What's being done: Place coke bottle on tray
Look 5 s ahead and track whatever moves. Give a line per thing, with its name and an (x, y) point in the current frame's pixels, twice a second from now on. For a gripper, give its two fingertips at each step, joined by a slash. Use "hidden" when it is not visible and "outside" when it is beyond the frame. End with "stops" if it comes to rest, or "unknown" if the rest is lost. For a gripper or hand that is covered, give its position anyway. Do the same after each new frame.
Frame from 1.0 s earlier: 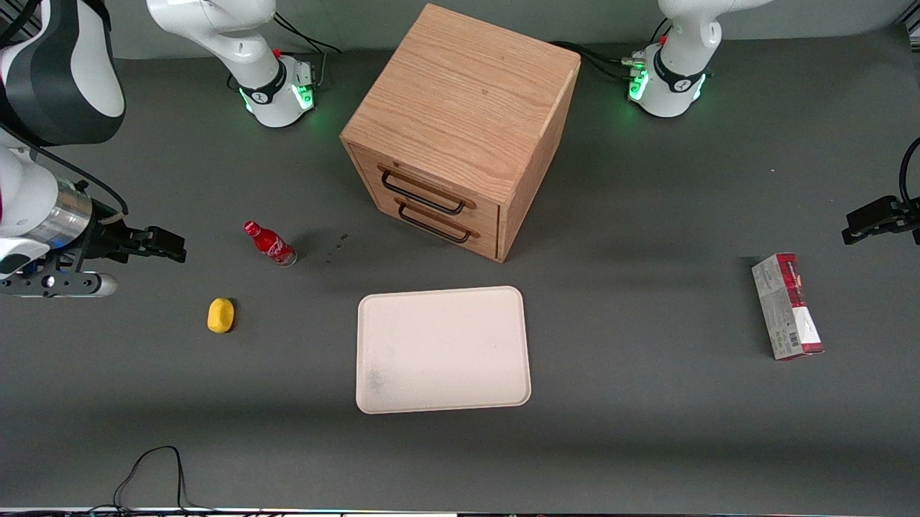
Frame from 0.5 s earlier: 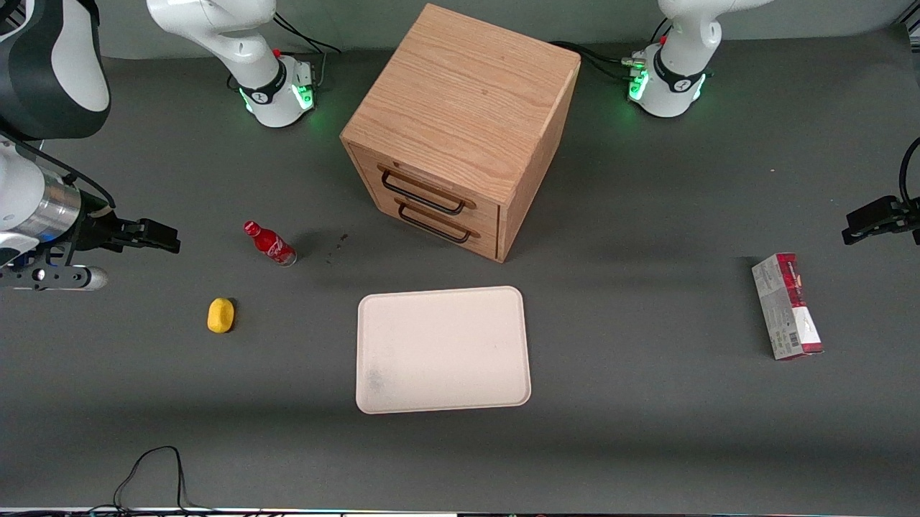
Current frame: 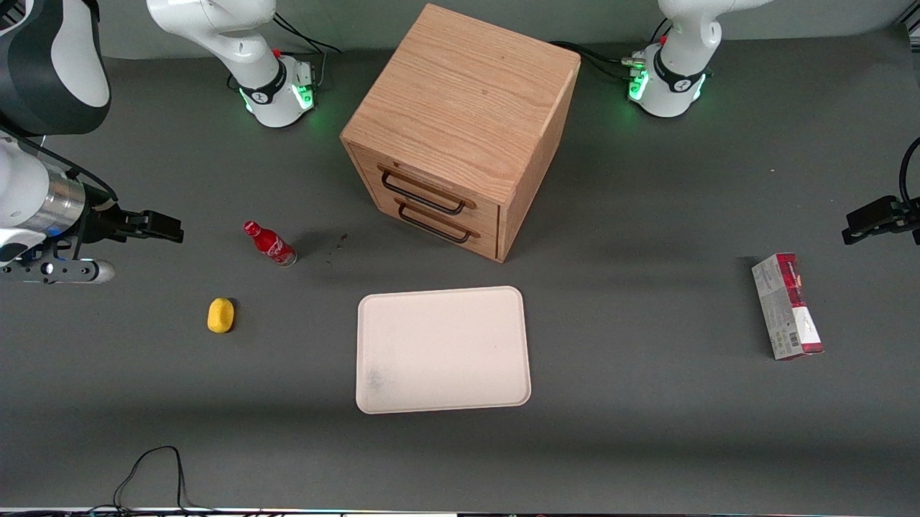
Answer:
red coke bottle: (272, 244) (272, 244) (272, 244) (272, 244) (272, 244) (272, 244) (272, 244) (272, 244) (272, 244) (256, 240) (225, 234)
gripper: (129, 236)/(180, 237) (131, 190)/(182, 188) (156, 163)/(206, 159) (185, 191)/(231, 187) (215, 217)/(256, 214) (231, 230)/(270, 228) (234, 228)/(272, 225) (244, 228)/(268, 226) (250, 229)/(263, 227) (236, 223)/(249, 222) (190, 208)/(205, 208)

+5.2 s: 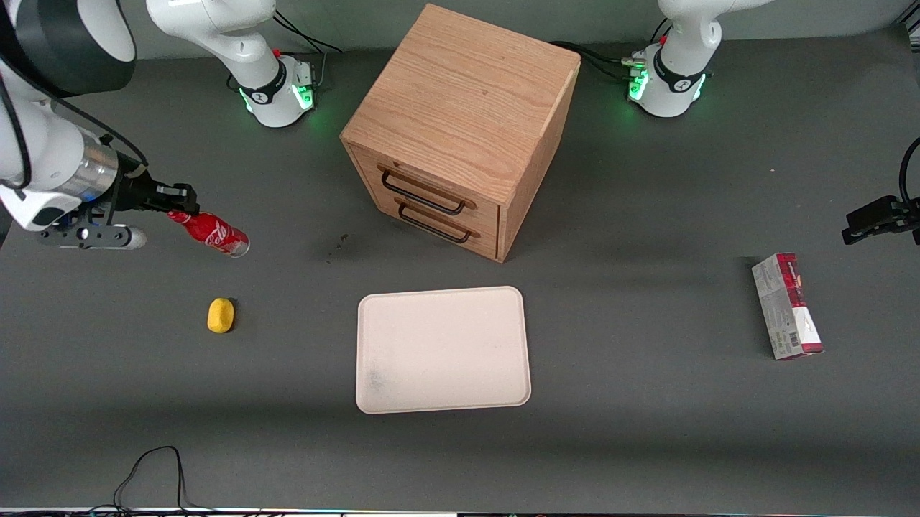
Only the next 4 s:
red coke bottle: (213, 233) (250, 272) (300, 312) (335, 343) (365, 372) stops
gripper: (181, 211)/(197, 212) (217, 254)/(232, 257) (279, 297)/(294, 302) (318, 333)/(332, 338) (347, 354)/(360, 359) (356, 357)/(369, 362) (347, 357)/(375, 366) (337, 354)/(379, 368) (282, 317)/(329, 328)

